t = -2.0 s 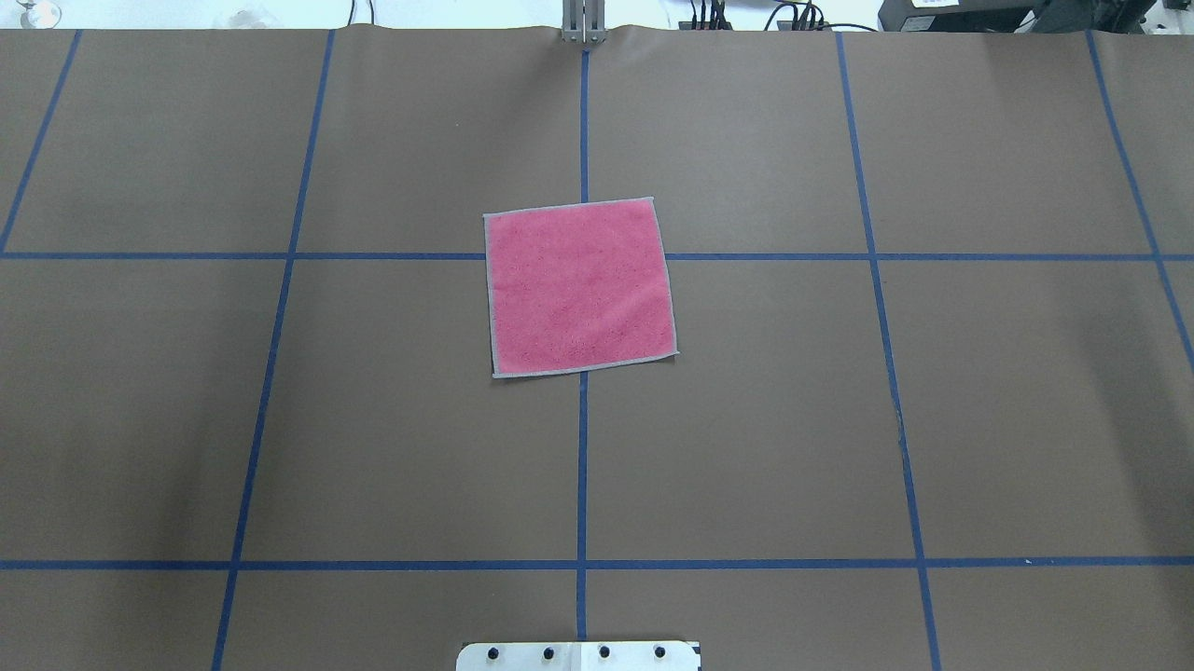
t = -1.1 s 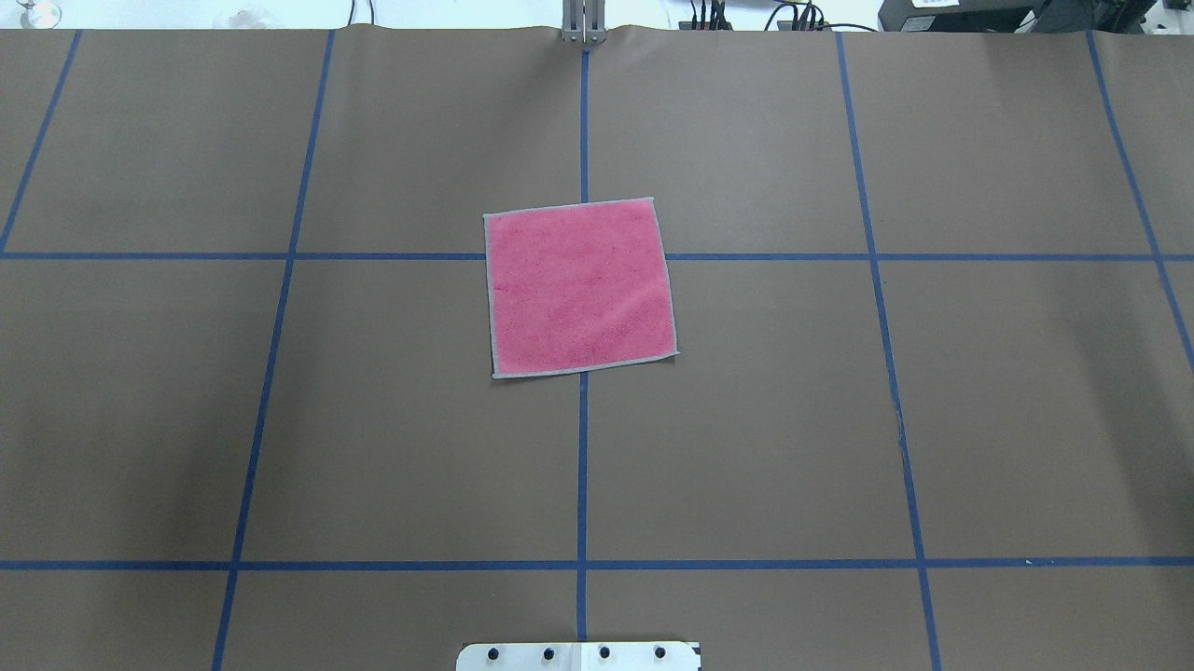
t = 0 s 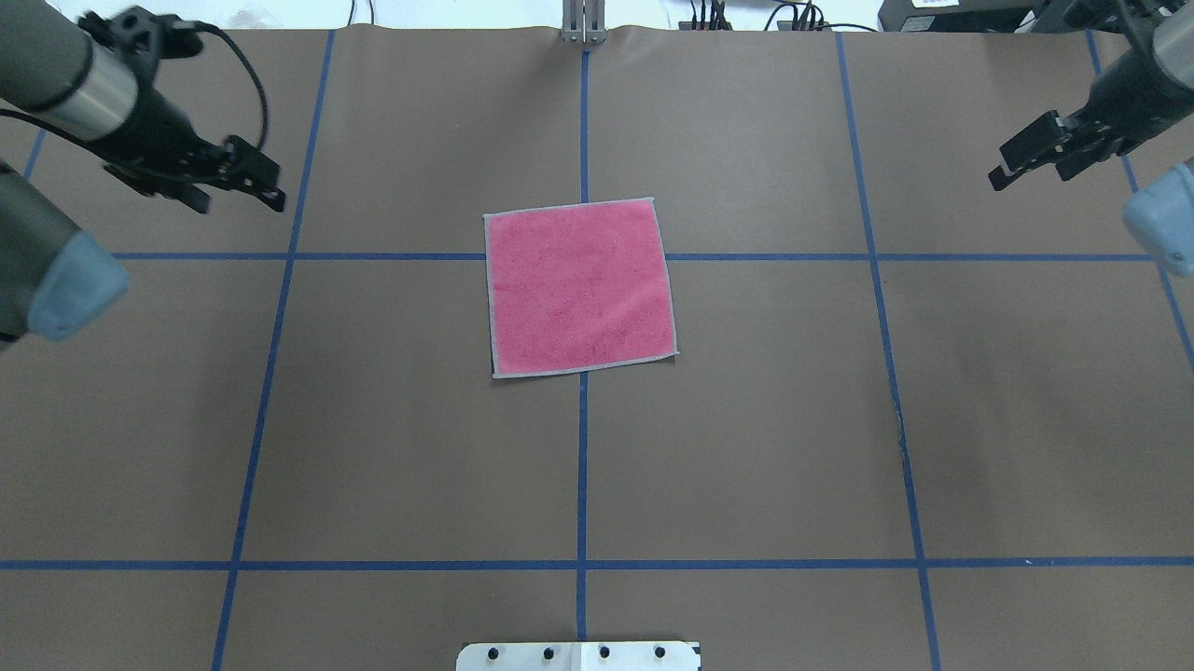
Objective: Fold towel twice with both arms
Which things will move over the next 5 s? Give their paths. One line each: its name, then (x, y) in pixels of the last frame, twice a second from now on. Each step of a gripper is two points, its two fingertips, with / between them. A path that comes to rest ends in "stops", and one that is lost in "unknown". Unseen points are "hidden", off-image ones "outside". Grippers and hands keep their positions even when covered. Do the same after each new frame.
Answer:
robot's left gripper: (205, 206)/(276, 204) (389, 306)/(450, 275) (487, 351)/(545, 320) (488, 366)/(546, 336) (490, 369)/(546, 341) (494, 373)/(545, 348) (498, 373)/(543, 350) (511, 369)/(536, 356) (524, 362)/(525, 362) (530, 360)/(531, 360) (533, 359)/(534, 358)
robot's right gripper: (996, 184)/(1059, 174) (899, 199)/(962, 204) (854, 218)/(917, 224) (849, 217)/(912, 223) (848, 216)/(911, 222) (848, 216)/(911, 221) (848, 216)/(911, 221) (848, 216)/(911, 221) (843, 213)/(906, 218) (778, 228)/(845, 240) (685, 272)/(749, 292)

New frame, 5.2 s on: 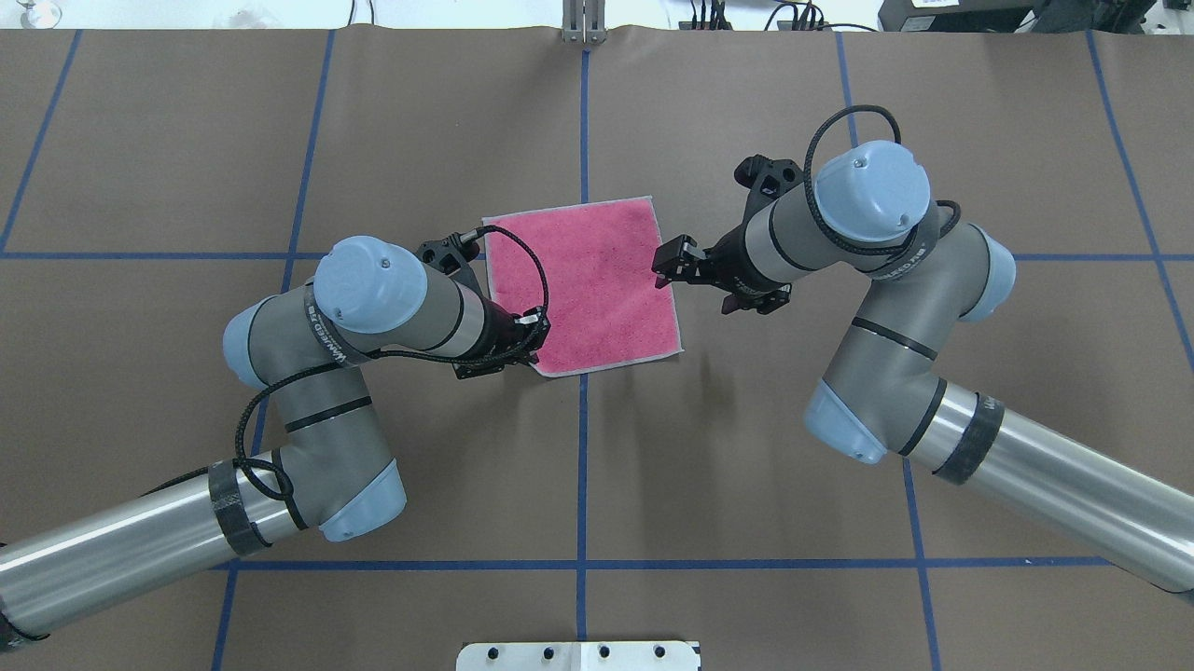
robot's left gripper: (533, 359)/(534, 358) (534, 353)/(535, 353) (535, 352)/(536, 352) (535, 352)/(536, 352) (536, 353)/(536, 352) (537, 352)/(538, 352) (538, 350)/(538, 349) (544, 354)/(545, 354) (525, 313)/(526, 312) (502, 285)/(502, 285) (491, 284)/(492, 284)
robot's right gripper: (662, 283)/(723, 306) (640, 308)/(699, 333) (638, 325)/(695, 348) (641, 332)/(693, 353) (646, 335)/(686, 351) (652, 339)/(676, 349) (663, 344)/(663, 344) (649, 341)/(650, 342) (642, 320)/(642, 320) (645, 269)/(645, 270) (660, 245)/(660, 246)

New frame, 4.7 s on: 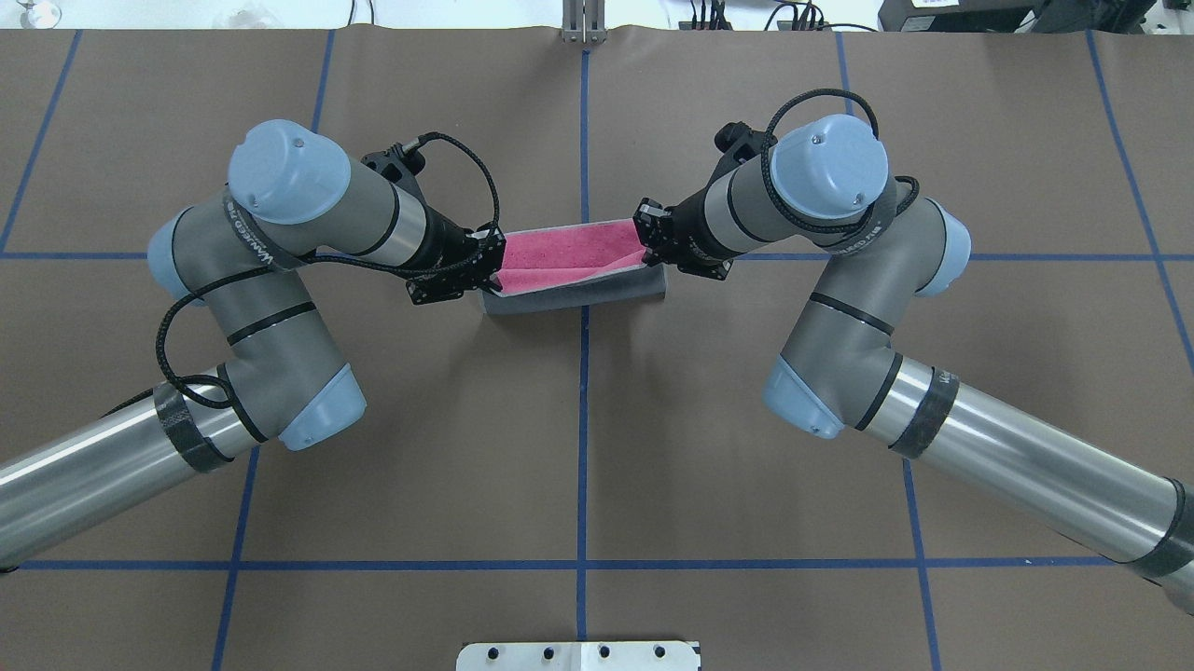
robot's left gripper: (497, 286)/(498, 286) (489, 280)/(490, 280) (499, 267)/(500, 267) (499, 262)/(499, 262) (497, 260)/(498, 260) (496, 257)/(498, 256) (469, 267)/(517, 232) (457, 235)/(510, 194) (428, 208)/(483, 167) (421, 201)/(476, 160) (419, 200)/(475, 159)
robot's right gripper: (649, 259)/(649, 259) (662, 241)/(662, 241) (652, 230)/(653, 230) (643, 223)/(644, 223) (641, 217)/(641, 218) (641, 216)/(643, 218) (622, 199)/(667, 232) (624, 202)/(676, 240) (632, 229)/(688, 257) (627, 255)/(682, 276) (635, 270)/(672, 284)

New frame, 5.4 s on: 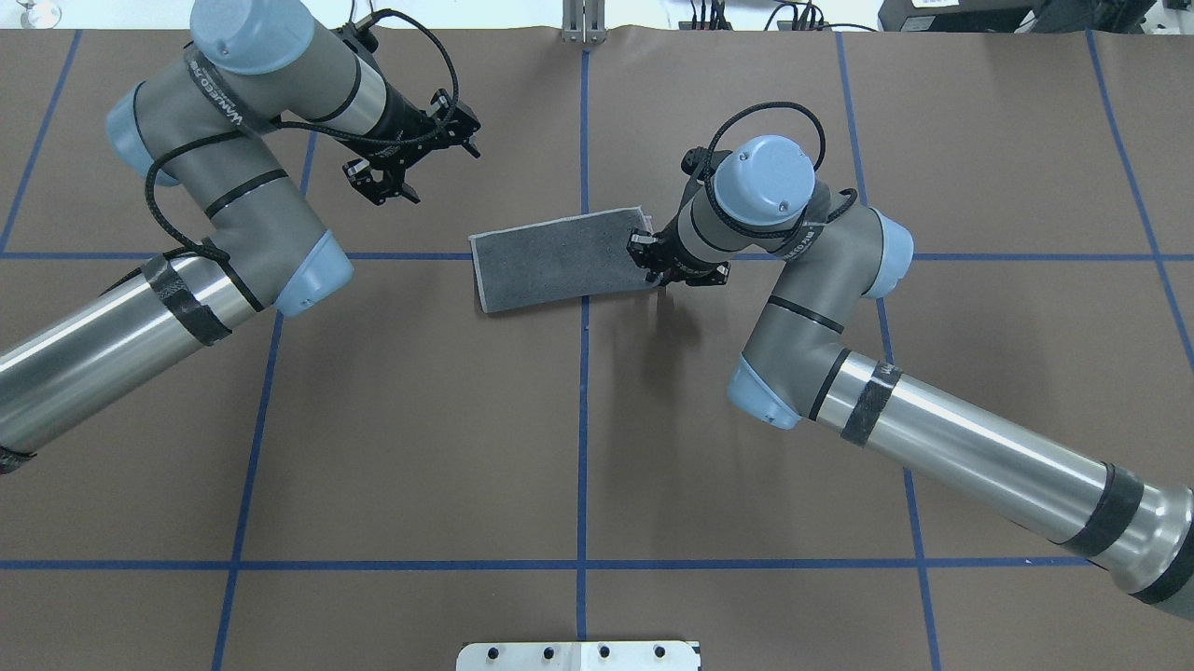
pink and grey towel: (567, 259) (571, 267) (577, 281) (569, 320) (544, 364) (524, 370) (518, 380) stops
robot's left gripper: (418, 197)/(473, 156) (416, 193)/(471, 151) (414, 191)/(469, 149) (411, 192)/(466, 150) (403, 196)/(458, 155) (400, 199)/(455, 158) (402, 200)/(456, 159) (405, 202)/(459, 161) (446, 244)/(497, 198) (506, 323)/(556, 275) (492, 355)/(542, 308)
robot's right gripper: (649, 274)/(665, 279) (657, 274)/(658, 274) (664, 296)/(665, 296) (617, 364)/(618, 364) (522, 421)/(523, 421) (485, 414)/(486, 414) (466, 403)/(478, 407) (451, 339)/(517, 367) (610, 232)/(675, 260) (702, 200)/(763, 222) (710, 197)/(770, 218)

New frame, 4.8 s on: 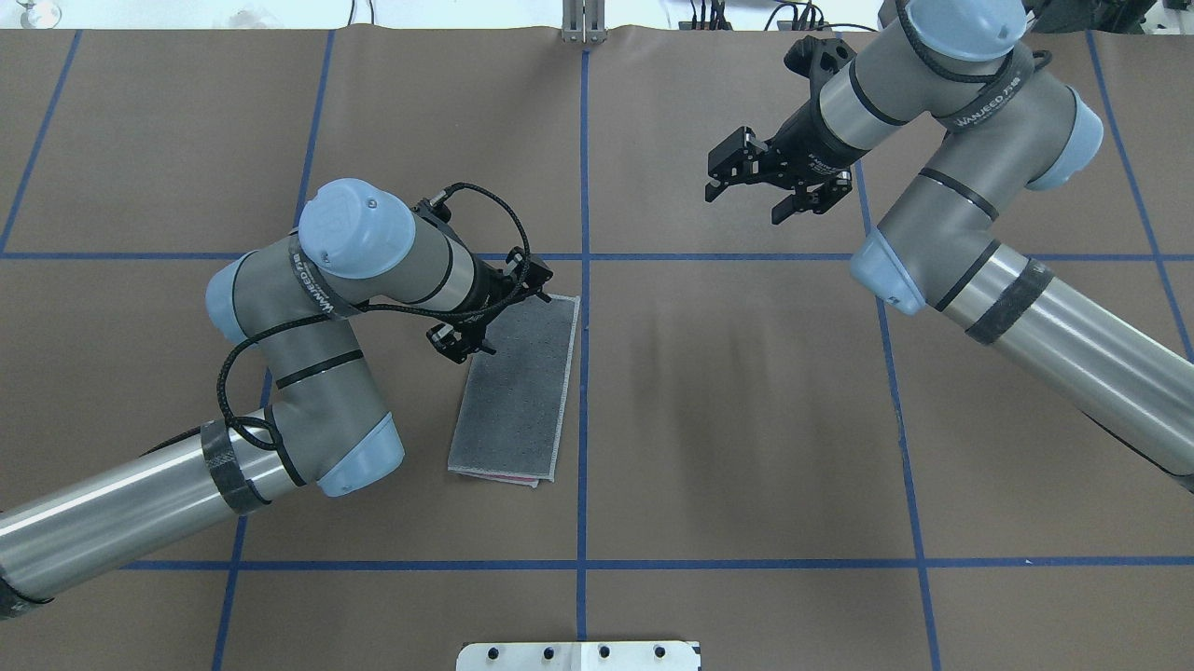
robot's left gripper: (496, 346)/(546, 299) (494, 365)/(545, 319) (495, 368)/(546, 323) (488, 361)/(539, 318) (486, 360)/(537, 317) (484, 361)/(535, 318) (481, 354)/(532, 312) (461, 342)/(513, 298) (417, 378)/(472, 334) (436, 450)/(493, 410) (440, 464)/(494, 428)

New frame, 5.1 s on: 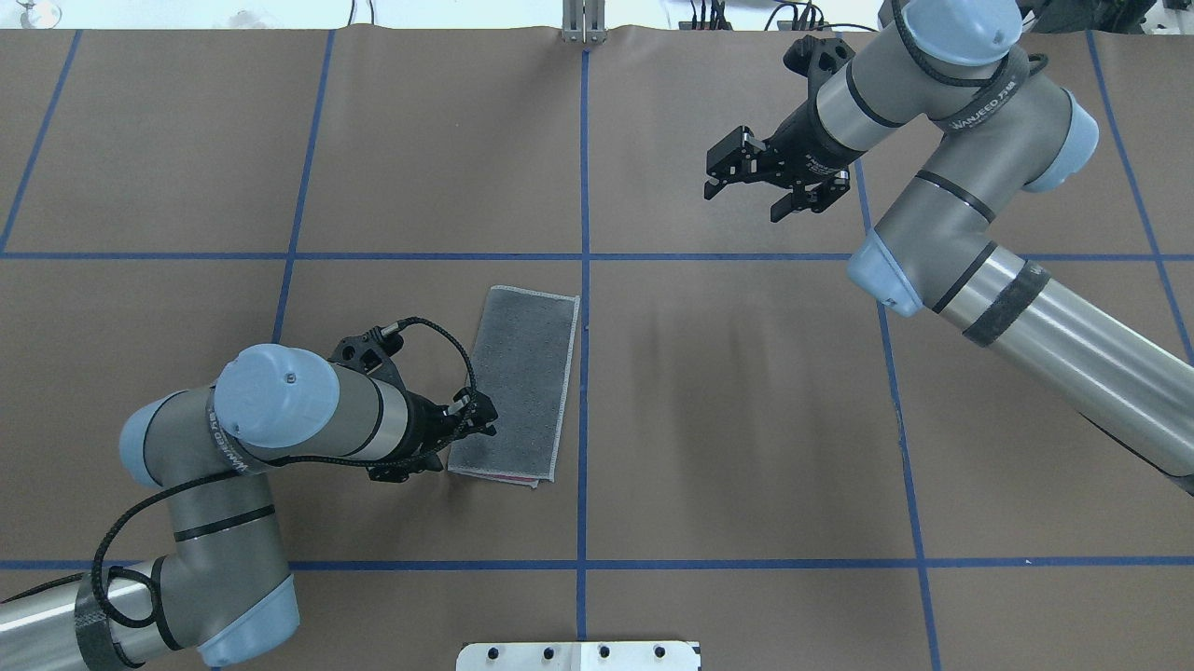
pink and grey towel: (515, 386) (515, 386) (517, 389) (519, 391) (522, 375) (520, 341) (519, 322) (523, 314) (516, 303) (512, 292) (506, 281)
robot's left gripper: (441, 464)/(493, 429) (447, 462)/(489, 434) (472, 450)/(477, 446) (497, 450)/(498, 449) (508, 399)/(509, 399) (495, 332)/(496, 331) (502, 303)/(503, 302) (527, 283)/(528, 283) (510, 269)/(511, 268) (504, 257)/(504, 256) (493, 244)/(493, 243)

